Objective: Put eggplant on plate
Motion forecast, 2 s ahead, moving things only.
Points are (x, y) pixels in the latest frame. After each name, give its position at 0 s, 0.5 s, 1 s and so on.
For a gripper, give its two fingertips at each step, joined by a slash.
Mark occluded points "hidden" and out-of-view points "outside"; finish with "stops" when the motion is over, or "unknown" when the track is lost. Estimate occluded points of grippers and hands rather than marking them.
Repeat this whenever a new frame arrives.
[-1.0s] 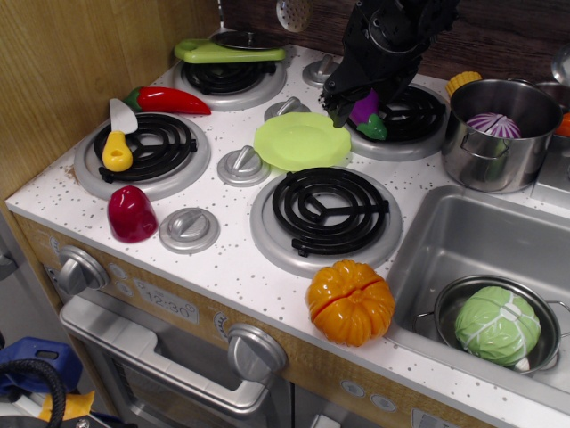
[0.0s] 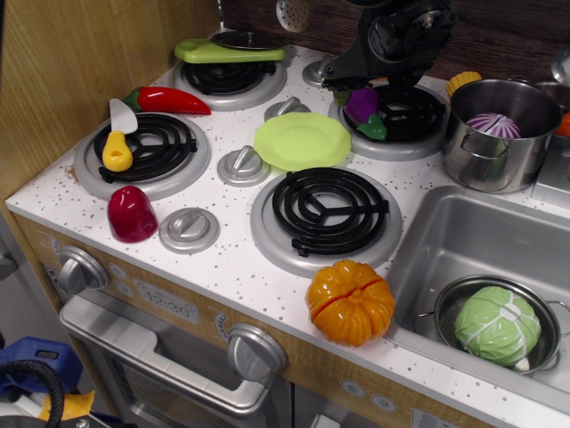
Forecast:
purple toy eggplant: (365, 112) (365, 113) (364, 113) (355, 109) (330, 100)
black robot gripper: (342, 104)/(398, 98) (338, 109)/(393, 104) (338, 116)/(391, 110) (330, 109)/(379, 105) (306, 100)/(354, 99)

